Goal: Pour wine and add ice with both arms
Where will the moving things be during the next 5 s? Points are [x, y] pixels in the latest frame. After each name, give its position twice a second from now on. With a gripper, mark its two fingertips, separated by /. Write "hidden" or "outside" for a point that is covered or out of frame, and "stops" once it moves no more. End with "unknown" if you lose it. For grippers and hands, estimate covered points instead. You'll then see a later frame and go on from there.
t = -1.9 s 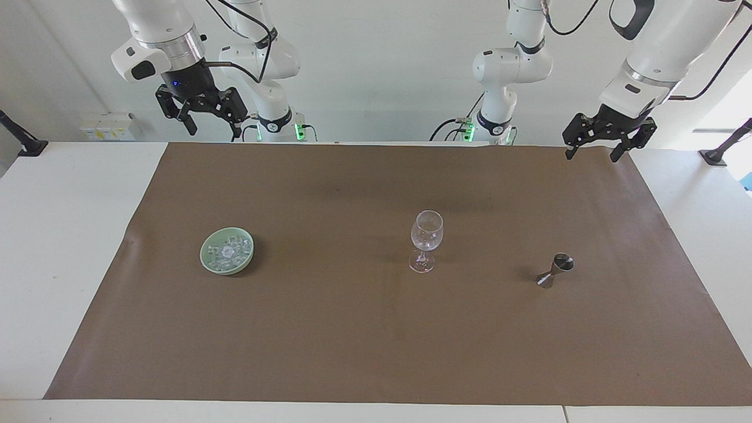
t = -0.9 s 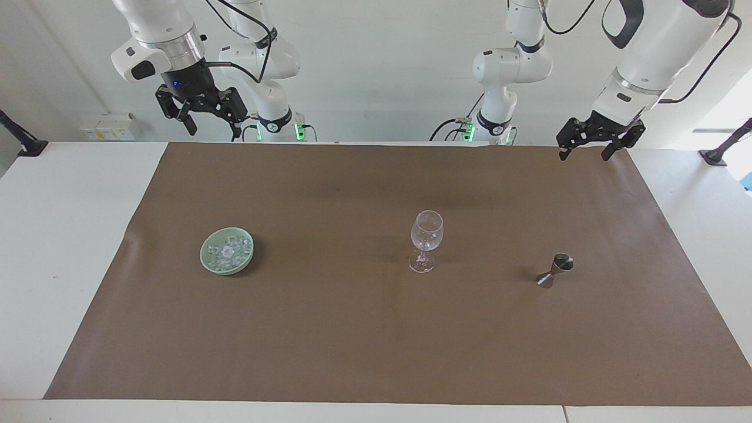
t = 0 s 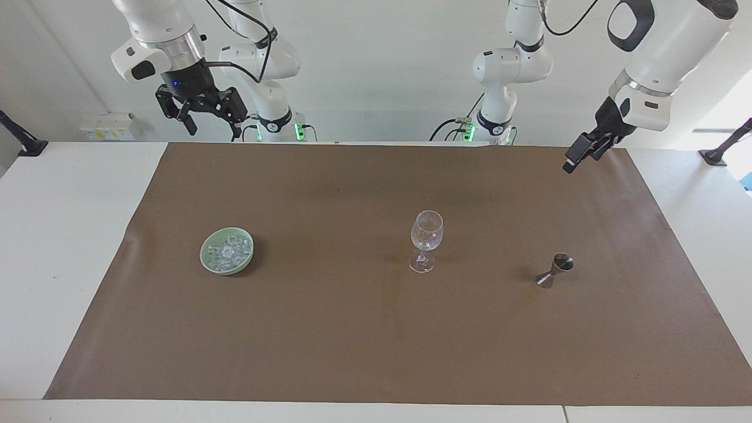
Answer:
robot's left gripper: [569, 170]/[594, 158] [588, 177]/[594, 157] [602, 189]/[584, 166] [621, 201]/[586, 179] [645, 212]/[601, 193] [628, 227]/[590, 208] [607, 223]/[575, 198] [602, 224]/[575, 198] [594, 234]/[570, 208] [590, 244]/[566, 217] [588, 252]/[564, 225]

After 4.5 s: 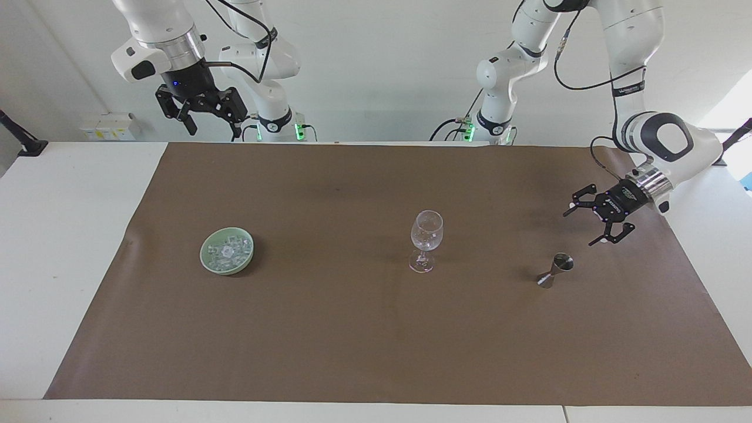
robot's left gripper: [591, 245]/[566, 218] [587, 253]/[564, 226] [580, 263]/[556, 237] [575, 273]/[549, 247] [572, 278]/[545, 254] [564, 284]/[537, 259] [563, 285]/[537, 261] [560, 284]/[541, 267] [557, 283]/[543, 270] [556, 282]/[549, 276] [552, 291]/[545, 285]

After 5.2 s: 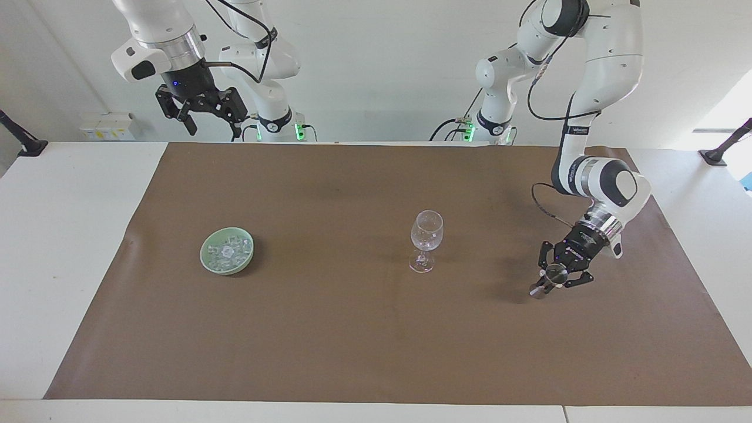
metal jigger: [549, 281] [546, 269] [538, 255] [513, 245] [487, 238] [468, 234] [458, 232] [454, 231] [449, 231] stops
robot's left gripper: [548, 293]/[541, 287] [546, 283]/[538, 277] [536, 269]/[529, 262] [511, 256]/[504, 250] [486, 251]/[480, 244] [465, 247]/[460, 240] [455, 244]/[451, 238] [453, 243]/[449, 238] [447, 242]/[443, 237] stops

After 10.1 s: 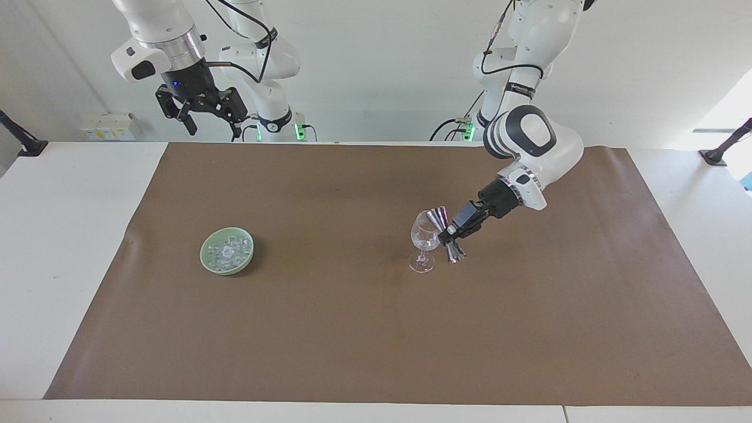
metal jigger: [447, 234] [447, 234] [447, 234] [447, 234] [447, 234] [447, 234] [449, 234] [452, 235] [455, 236] [466, 238] [477, 236]
robot's left gripper: [443, 241]/[443, 244] [442, 241]/[443, 244] [442, 241]/[443, 244] [442, 241]/[443, 243] [443, 240]/[443, 243] [443, 241]/[444, 243] [444, 241]/[445, 244] [448, 243]/[447, 244] [452, 246]/[449, 243] [466, 251]/[461, 247] [475, 247]/[469, 243]
robot's right gripper: [195, 132]/[237, 134] [197, 132]/[238, 134] [199, 132]/[240, 134] [195, 129]/[237, 132] [187, 122]/[229, 125] [188, 127]/[229, 130] [187, 144]/[229, 147] [183, 156]/[225, 159] [173, 159]/[215, 163] [172, 161]/[215, 163] [176, 177]/[217, 179]

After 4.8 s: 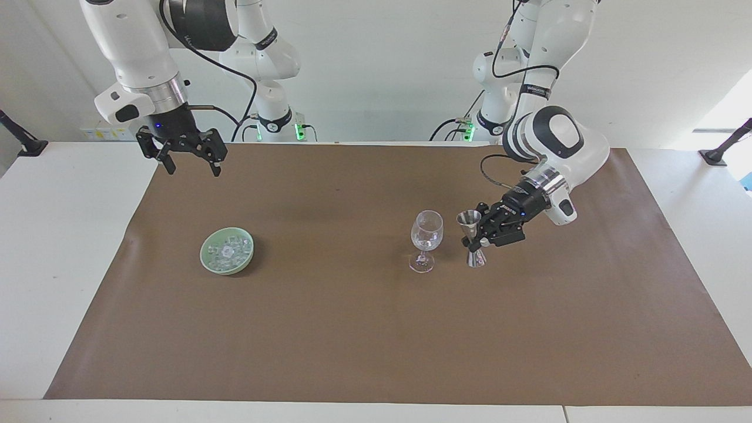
metal jigger: [472, 237] [485, 233] [510, 229] [540, 226] [559, 231] [559, 238] [554, 241] [550, 242] stops
robot's left gripper: [472, 250]/[466, 245] [484, 245]/[478, 239] [508, 241]/[502, 234] [536, 238]/[531, 231] [554, 243]/[549, 237] [556, 249]/[551, 243] [550, 252]/[546, 246] [547, 251]/[542, 245] [546, 253]/[540, 244] [559, 260]/[540, 234] [578, 257]/[560, 232]
robot's right gripper: [174, 171]/[216, 173] [179, 189]/[219, 191] [189, 223]/[228, 225] [204, 246]/[239, 247] [210, 252]/[244, 253] [210, 251]/[243, 252] [211, 252]/[242, 253] [213, 253]/[242, 254] [214, 256]/[241, 257] [219, 258]/[231, 259] [221, 259]/[229, 259]

